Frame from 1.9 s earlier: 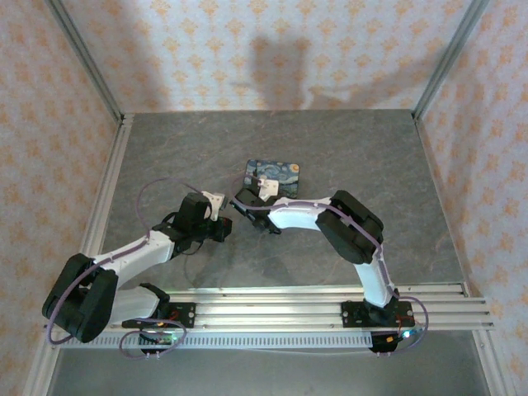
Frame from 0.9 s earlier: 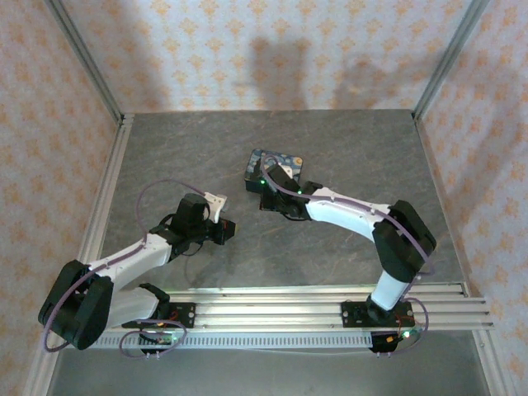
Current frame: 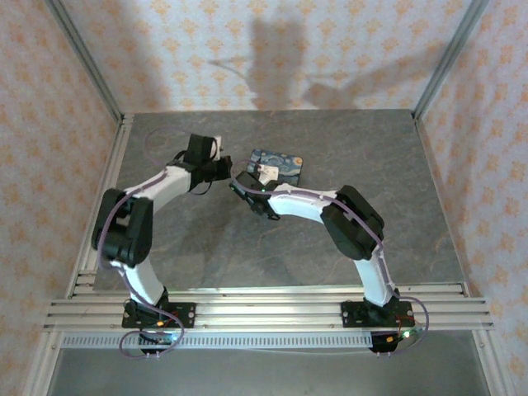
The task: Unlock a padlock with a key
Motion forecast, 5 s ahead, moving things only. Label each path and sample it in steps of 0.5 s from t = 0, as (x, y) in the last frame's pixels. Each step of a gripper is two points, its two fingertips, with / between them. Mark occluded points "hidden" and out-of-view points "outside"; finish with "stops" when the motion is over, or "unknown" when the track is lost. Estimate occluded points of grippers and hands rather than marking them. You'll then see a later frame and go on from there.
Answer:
Starry Night patterned box: (274, 172) (274, 171) (275, 170) (276, 168) (274, 178) (273, 187) (271, 195) stops
small silver key: hidden hidden hidden hidden hidden hidden (251, 226) (259, 220) (259, 215) stops
robot's left gripper: (234, 167)/(234, 167) (251, 160)/(251, 160) (251, 166)/(251, 166) (249, 171)/(249, 171) (240, 186)/(240, 186) (242, 213)/(242, 213) (249, 225)/(250, 225) (257, 219)/(257, 219) stops
robot's right gripper: (257, 198)/(271, 196) (260, 192)/(273, 191) (265, 192)/(271, 191) (269, 195)/(273, 194) (264, 206)/(268, 206) (263, 211)/(267, 211) (260, 209)/(263, 209) stops

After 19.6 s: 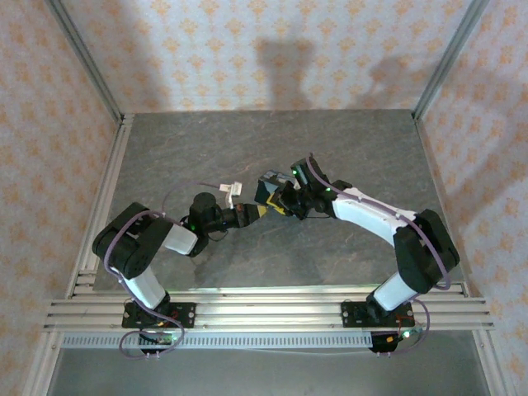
robot's left gripper: (267, 211)/(267, 211) (269, 208)/(269, 208) (269, 208)/(269, 208) (263, 209)/(263, 209) (263, 210)/(263, 210) (264, 209)/(264, 209) (270, 207)/(270, 207) (269, 207)/(272, 207) (255, 206)/(260, 208) (261, 215)/(265, 217) (266, 212)/(269, 214)

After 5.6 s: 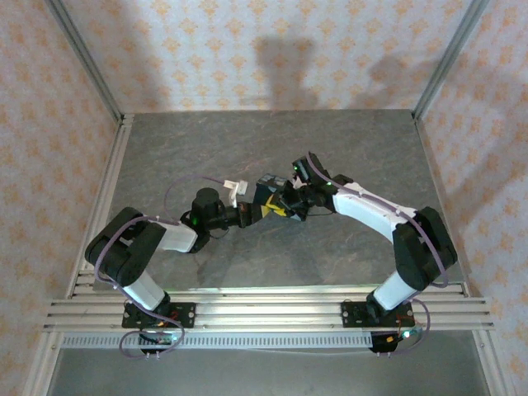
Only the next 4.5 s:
small blue padlock: (274, 213) (274, 215) (275, 219) hidden hidden hidden hidden hidden hidden (279, 229)
small silver key: (271, 210) (270, 213) (270, 223) hidden hidden hidden hidden hidden hidden hidden
robot's left gripper: (270, 210)/(270, 211) (271, 212)/(271, 212) (269, 224)/(269, 224) (269, 225)/(269, 225) (268, 225)/(268, 225) (269, 226)/(269, 226) (268, 226)/(268, 226) (272, 230)/(272, 230) (274, 234)/(274, 234) (277, 236)/(277, 236)
robot's right gripper: (268, 208)/(271, 210) (266, 208)/(273, 213) (267, 210)/(278, 216) (268, 221)/(280, 226) (264, 218)/(276, 223) (264, 219)/(274, 224) (266, 220)/(270, 222) (268, 223)/(272, 225) (268, 227)/(276, 230) (271, 223)/(285, 228)

